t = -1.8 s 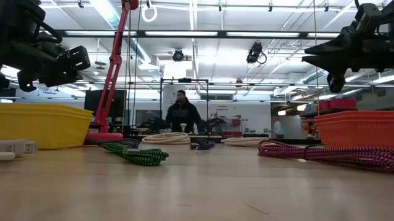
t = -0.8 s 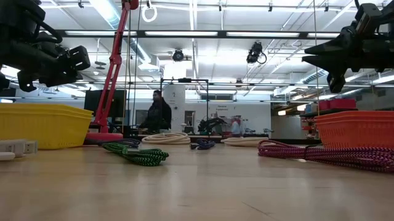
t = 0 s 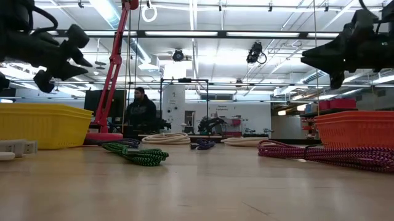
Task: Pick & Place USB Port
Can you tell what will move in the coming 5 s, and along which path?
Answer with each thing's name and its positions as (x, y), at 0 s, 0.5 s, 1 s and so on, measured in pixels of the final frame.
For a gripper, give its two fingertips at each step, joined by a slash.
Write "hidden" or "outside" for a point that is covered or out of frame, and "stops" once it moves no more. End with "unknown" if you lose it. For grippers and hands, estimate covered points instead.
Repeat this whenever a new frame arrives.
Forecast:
white coiled USB cable: (245, 142) (245, 142) (245, 142) (245, 142) (245, 142) (245, 142) (245, 142) (245, 142) (245, 142) (245, 142) (229, 106)
robot's left gripper: (89, 72)/(93, 67) (95, 63)/(97, 57) (113, 47)/(113, 40) (113, 53)/(114, 46) (113, 55)/(114, 47) (114, 58)/(114, 50) (114, 59)/(115, 52) (114, 59)/(115, 52) (114, 61)/(115, 54) (114, 62)/(115, 55) (115, 49)/(114, 41)
robot's right gripper: (302, 55)/(301, 60) (317, 39)/(317, 44) outside (241, 3)/(244, 2) (240, 69)/(241, 69) (241, 107)/(243, 109) (237, 114)/(240, 118) (231, 130)/(237, 134) (236, 146)/(242, 147) (238, 148)/(238, 148) (202, 70)/(202, 71)

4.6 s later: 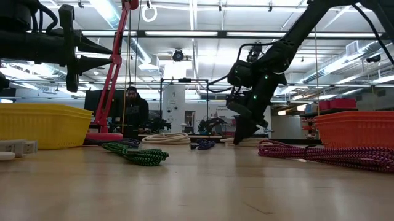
white coiled USB cable: (244, 142) (225, 97) (206, 51) (191, 16) (195, 16) (197, 17) (199, 21) (201, 24) (178, 45) (133, 70) (72, 69)
robot's left gripper: (114, 62)/(115, 55) (116, 36)/(115, 27) (147, 10)/(148, 3) outside outside outside outside outside (166, 27)/(166, 27) (135, 43)/(135, 42) (92, 11)/(92, 11)
robot's right gripper: (237, 146)/(237, 146) (197, 48)/(197, 48) outside outside outside outside outside outside (198, 8)/(200, 10) (210, 24)/(212, 25) (217, 35)/(219, 36)

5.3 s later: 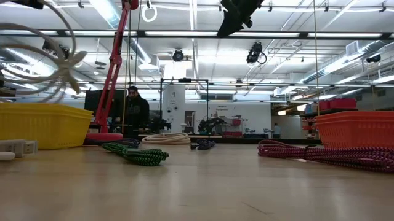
white coiled USB cable: (34, 52) (38, 60) (42, 69) (46, 77) (46, 89) (46, 99) (45, 100) stops
robot's left gripper: (32, 3)/(33, 2) outside (31, 9)/(30, 8) (33, 32)/(32, 32) (32, 62)/(32, 62) (21, 66)/(18, 60) (38, 58)/(36, 51) (66, 75)/(67, 75) (55, 97)/(56, 98) (60, 105)/(61, 105) (60, 111)/(60, 111)
robot's right gripper: (218, 37)/(220, 38) (218, 36)/(220, 37) (217, 36)/(220, 37) (215, 44)/(218, 45) (215, 43)/(217, 45) (214, 43)/(217, 44) (214, 42)/(216, 44) (210, 38)/(212, 40) (208, 35)/(210, 37) stops

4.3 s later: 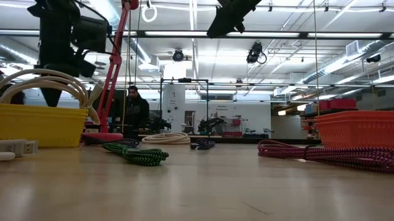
white coiled USB cable: (44, 103) (45, 103) (45, 103) (44, 101) (42, 98) (42, 98) (41, 99) (37, 99) (26, 99) (17, 98) (17, 98)
robot's left gripper: (52, 108)/(53, 108) (56, 109)/(56, 109) (62, 112)/(62, 112) (64, 112)/(64, 111) (85, 105)/(85, 103) (122, 80)/(122, 78) (128, 92)/(128, 91) (105, 98)/(106, 97) (84, 103)/(84, 101) (83, 105)/(83, 104) (140, 87)/(140, 87)

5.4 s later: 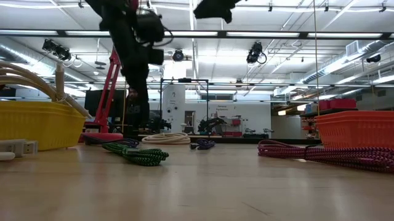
robot's left gripper: (147, 103)/(147, 102) (143, 122)/(143, 123) (155, 87)/(156, 84) (157, 54)/(159, 49) (157, 50)/(158, 44) (160, 45)/(160, 38) (158, 44)/(159, 35) (152, 46)/(151, 38) (147, 55)/(145, 48) (140, 54)/(140, 50) (145, 84)/(145, 80)
robot's right gripper: (194, 11)/(195, 15) (206, 31)/(208, 34) (205, 86)/(207, 88) (176, 104)/(178, 106) (173, 115)/(176, 116) (171, 127)/(172, 123) (159, 129)/(160, 125) (150, 140)/(152, 139) (150, 118)/(153, 120) (177, 84)/(179, 85) (192, 48)/(194, 49)

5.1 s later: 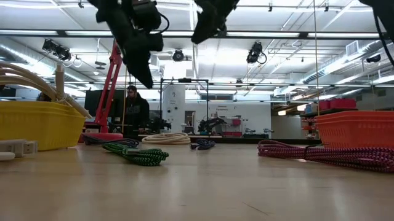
white coiled USB cable: (166, 139) (166, 139) (166, 139) (166, 139) (166, 139) (161, 128) (152, 97) (128, 50) (92, 31) (67, 46) (49, 49)
robot's left gripper: (151, 90)/(152, 87) (155, 118)/(156, 118) (158, 124)/(160, 123) (159, 137)/(160, 136) (167, 139)/(169, 138) (164, 141)/(165, 141) (164, 96)/(164, 96) (144, 33)/(145, 32) (111, 20)/(112, 19) (95, 48)/(97, 47) (81, 55)/(83, 54)
robot's right gripper: (193, 40)/(196, 42) (188, 13)/(191, 18) (187, 10)/(190, 14) (186, 5)/(188, 9) (186, 3)/(189, 8) (186, 4)/(189, 8) (197, 22)/(200, 24) (203, 32)/(206, 34) stops

